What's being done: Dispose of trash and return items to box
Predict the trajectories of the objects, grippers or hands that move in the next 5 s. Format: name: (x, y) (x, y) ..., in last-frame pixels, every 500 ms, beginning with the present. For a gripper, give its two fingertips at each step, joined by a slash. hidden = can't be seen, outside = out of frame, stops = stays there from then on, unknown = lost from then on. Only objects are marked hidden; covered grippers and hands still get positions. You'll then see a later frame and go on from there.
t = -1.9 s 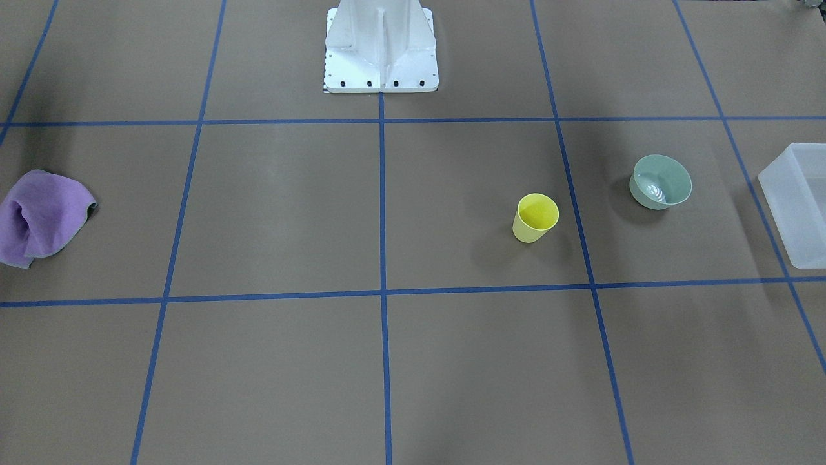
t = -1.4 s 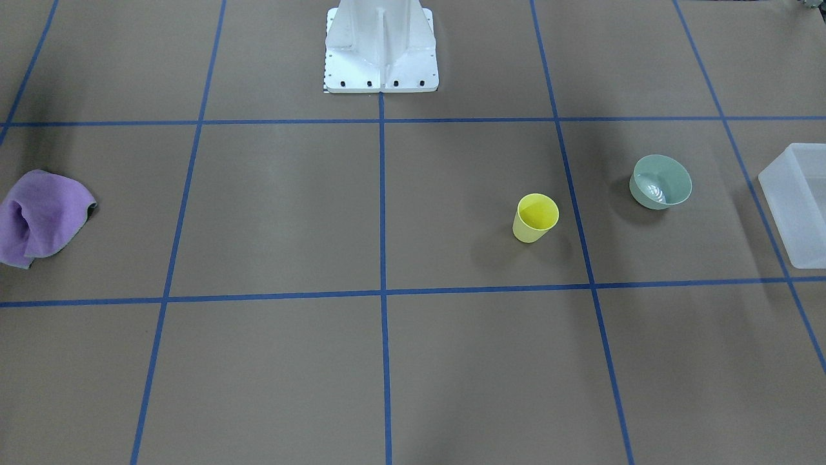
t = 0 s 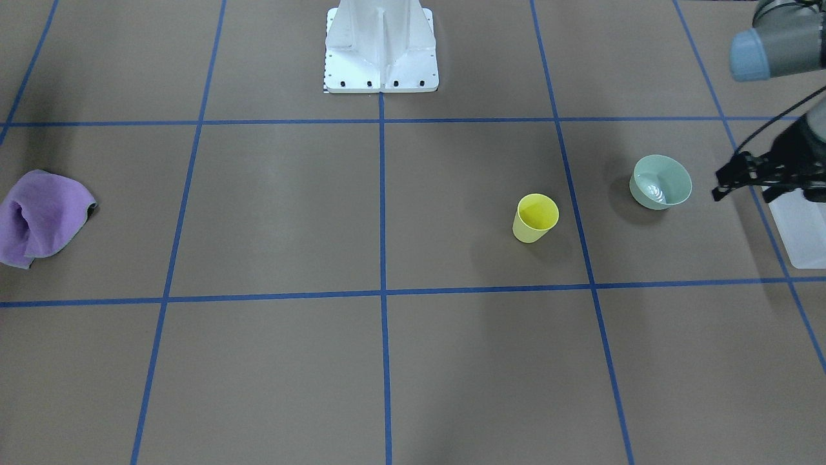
yellow cup: (536, 217) (536, 217) (536, 217) (543, 217) (574, 216) (605, 216) (705, 218) (825, 221) hidden hidden hidden
robot's left gripper: (754, 199)/(706, 197) (632, 189)/(588, 188) (587, 195)/(544, 195) (579, 213)/(540, 214) (564, 219)/(549, 219) (571, 215)/(569, 215) (732, 217)/(731, 217) outside outside outside outside
robot's right gripper: outside outside outside outside outside outside outside outside (10, 197)/outside (15, 197)/outside (29, 197)/outside

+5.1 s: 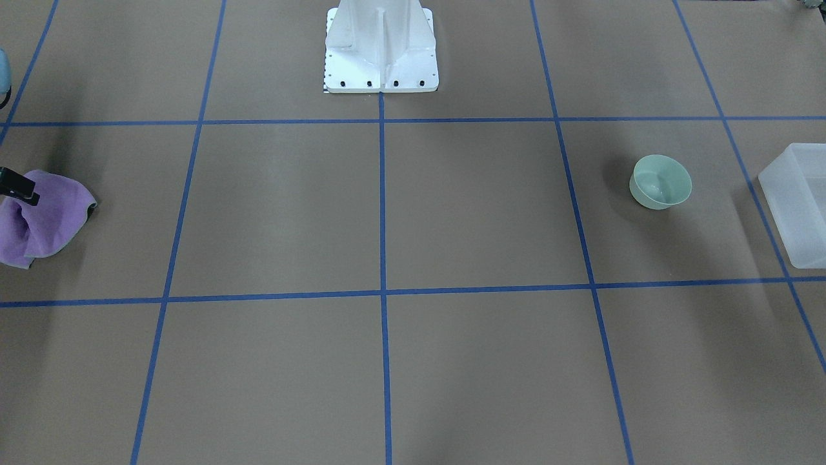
purple cloth: (41, 217) (42, 217) (37, 212) (25, 199) hidden hidden hidden hidden hidden hidden hidden
robot's left gripper: outside outside outside outside outside outside/(823, 227) (794, 222)/(750, 219) (725, 198)/(685, 193) (704, 193)/(668, 187) (685, 190)/(676, 188) (679, 178)/(678, 177)
robot's right gripper: (32, 198)/outside (36, 203)/outside (16, 196)/(14, 196) outside outside outside outside outside outside outside outside

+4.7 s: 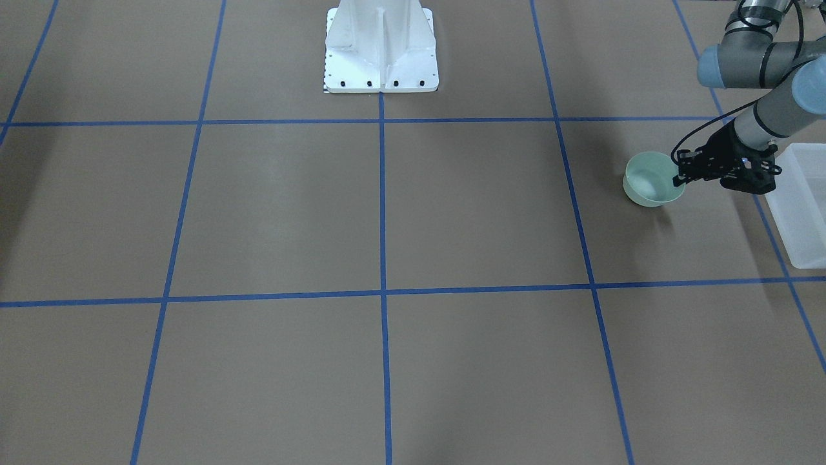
pale green bowl: (654, 178) (683, 170) hidden hidden hidden hidden hidden hidden hidden hidden hidden
robot's left gripper: (676, 185)/(675, 185) (700, 177)/(700, 177) (811, 186)/(811, 186) outside outside outside outside outside outside outside outside

